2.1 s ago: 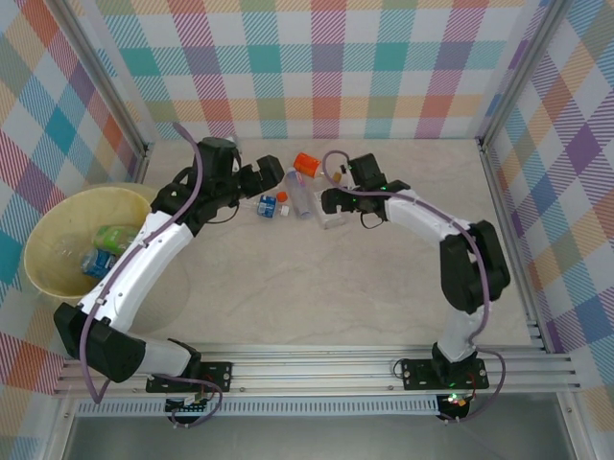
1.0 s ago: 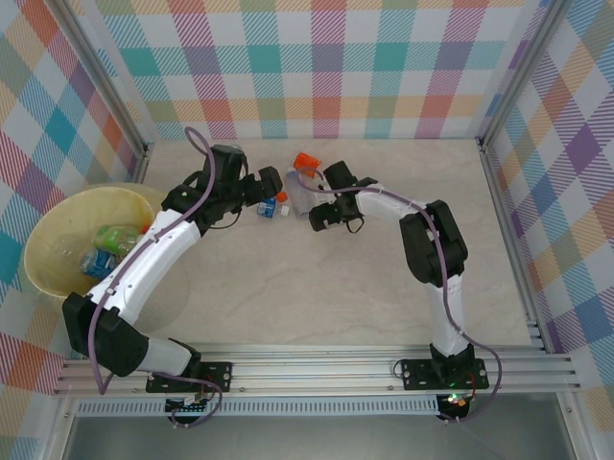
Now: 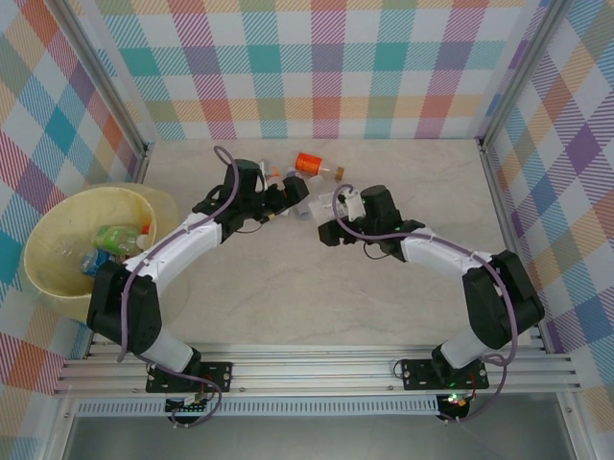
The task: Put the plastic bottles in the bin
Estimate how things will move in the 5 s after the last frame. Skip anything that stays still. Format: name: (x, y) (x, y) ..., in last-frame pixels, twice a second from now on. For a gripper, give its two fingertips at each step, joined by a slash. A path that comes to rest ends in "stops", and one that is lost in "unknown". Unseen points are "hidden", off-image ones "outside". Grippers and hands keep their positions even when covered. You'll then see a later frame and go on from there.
square clear bottle with white label: (321, 210) (309, 213) (308, 213) (288, 204) (246, 188) (178, 177) (129, 216) (79, 255) (66, 268) stops
robot's left gripper: (282, 206)/(306, 191) (296, 206)/(315, 192) (301, 205)/(313, 197) (287, 199)/(299, 191) (243, 171)/(261, 165) (141, 149)/(167, 143) (65, 191)/(91, 182) (46, 242)/(75, 228) (53, 231)/(96, 207) (82, 228)/(121, 199) (187, 188)/(223, 169)
robot's right gripper: (320, 230)/(340, 223) (308, 236)/(324, 227) (306, 234)/(322, 226) (311, 231)/(331, 213) (334, 212)/(364, 208) stops

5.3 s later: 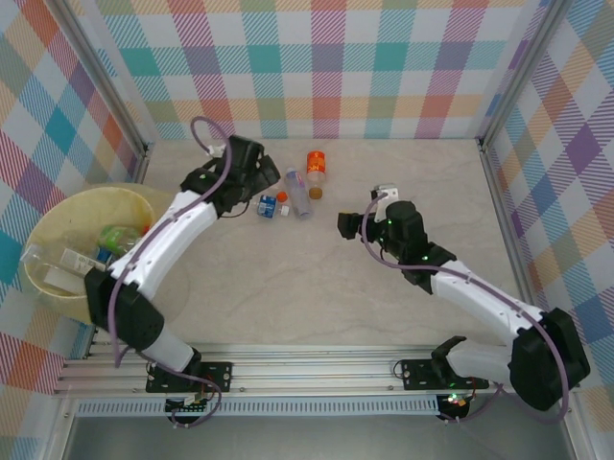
blue-label bottle with white cap: (262, 204) (262, 204) (262, 204) (263, 203) (259, 198) (241, 183) hidden hidden hidden hidden (128, 223)
robot's left gripper: (233, 189)/(266, 171) (243, 205)/(268, 184) (244, 207)/(262, 186) (253, 208)/(266, 192) (250, 200)/(263, 187) (236, 170)/(252, 159) (190, 163)/(210, 154) (121, 176)/(144, 164) (88, 203)/(110, 189) (93, 216)/(114, 196) (106, 220)/(132, 190)
robot's right gripper: (343, 213)/(375, 208) (359, 226)/(392, 219) (363, 230)/(397, 223) (372, 230)/(407, 224) (369, 233)/(403, 227) (357, 229)/(389, 223) (350, 219)/(380, 213) (340, 215)/(371, 209) stops

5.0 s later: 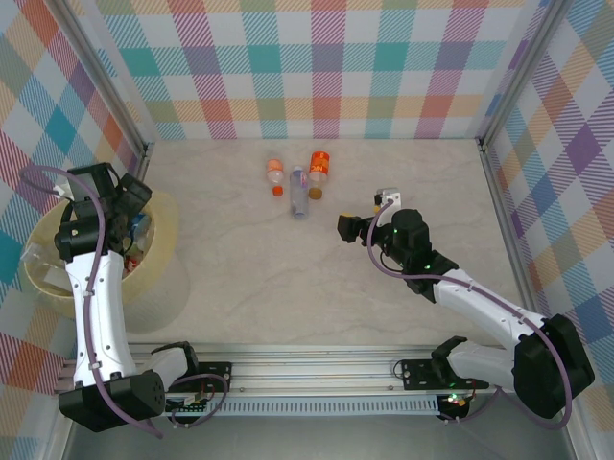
robot's left gripper: (106, 220)/(132, 190) (109, 222)/(133, 188) (103, 225)/(124, 188) (153, 186)/(181, 158) (220, 179)/(250, 161) (226, 191)/(255, 172) (228, 197)/(258, 179) (247, 198)/(273, 182) (288, 193)/(310, 181) (305, 192)/(317, 185) (299, 191)/(312, 183)
robot's right gripper: (342, 215)/(372, 209) (342, 215)/(372, 209) (342, 215)/(373, 209) (336, 209)/(367, 208) (308, 205)/(336, 208) (291, 206)/(315, 207) (297, 210)/(312, 210) (306, 214)/(319, 213) (308, 223)/(320, 219) (305, 229)/(319, 222) (314, 233)/(339, 220)

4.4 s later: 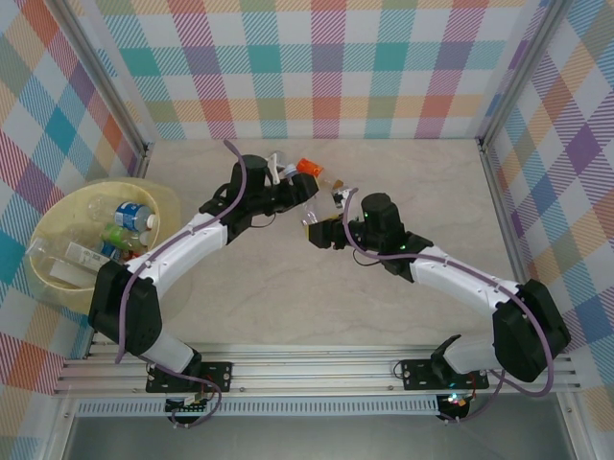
clear unlabelled bottle: (304, 200) (294, 200) (284, 200) (274, 200) (233, 197) (148, 206) (115, 217) (102, 228) (102, 237) stops
orange-label bottle with gold cap: (318, 173) (316, 179) (314, 184) stops
robot's left gripper: (303, 194)/(318, 186) (301, 191)/(314, 183) (289, 194)/(302, 186) (267, 185)/(282, 178) (223, 178)/(240, 170) (132, 179)/(152, 167) (79, 209)/(93, 191) (65, 226)/(86, 199) (65, 226)/(93, 189) (96, 234)/(121, 200) (139, 194)/(173, 168)
robot's right gripper: (306, 228)/(318, 223) (310, 233)/(332, 220) (338, 213)/(370, 206) (351, 211)/(385, 209) (344, 207)/(377, 205) (341, 203)/(374, 202) (341, 202)/(374, 202) (339, 201)/(372, 200) stops

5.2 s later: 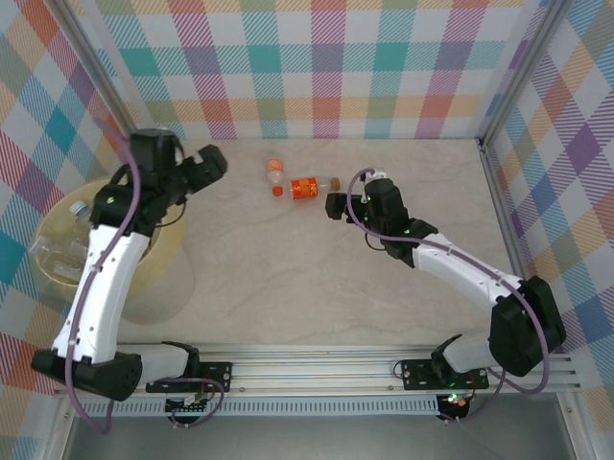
small bottle with orange cap: (275, 175) (275, 175) (275, 175) (275, 174) (265, 173) (252, 173) (230, 173) (158, 187) hidden (120, 225) (126, 228)
robot's left gripper: (181, 179)/(216, 159) (246, 170)/(282, 161) (254, 169)/(283, 160) (257, 174)/(280, 166) (260, 175)/(273, 170) (246, 169)/(259, 165) (234, 158)/(248, 153) (146, 166)/(165, 160) (81, 211)/(98, 198) (94, 227)/(125, 197) (99, 224)/(131, 191)
robot's right gripper: (332, 198)/(364, 199) (339, 198)/(371, 203) (360, 205)/(393, 211) (365, 206)/(398, 213) (363, 208)/(397, 215) (354, 209)/(386, 215) (352, 207)/(384, 213) stops

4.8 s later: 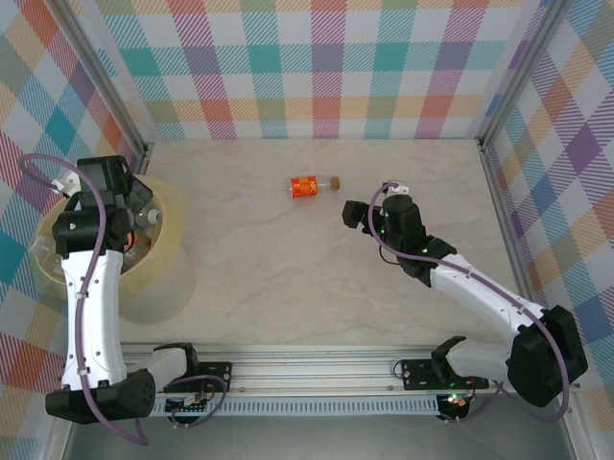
square clear bottle with white label: (73, 262) (88, 253) hidden hidden (90, 250) stops
blue-label bottle with white cap: (129, 212) (142, 203) (143, 204) (143, 202) hidden (143, 201) stops
clear unlabelled bottle: (105, 234) hidden (116, 226) hidden hidden (118, 222) stops
small bottle with orange cap: (118, 225) (137, 231) stops
orange-label bottle with gold cap: (313, 186) (313, 186) (313, 186) (313, 186) (313, 186) (313, 186) (313, 186) (311, 189) (309, 193) (304, 198) (289, 212)
yellow-lined bin: (111, 246) (124, 240) stops
robot's left gripper: (95, 224)/(128, 190) (117, 226)/(147, 195) (108, 207)/(139, 175) (114, 213)/(144, 181) (162, 190)/(198, 168) (256, 159)/(292, 160) (294, 153)/(322, 167) (303, 168)/(325, 187) (304, 181)/(316, 197) (296, 194)/(308, 204) (279, 215)/(295, 221)
robot's right gripper: (350, 204)/(382, 210) (350, 205)/(382, 210) (351, 206)/(382, 211) (352, 209)/(384, 215) (348, 212)/(380, 217) (354, 208)/(384, 215) (365, 211)/(397, 218) (371, 214)/(404, 221) (368, 218)/(402, 225) (366, 220)/(399, 226) (362, 217)/(395, 224)

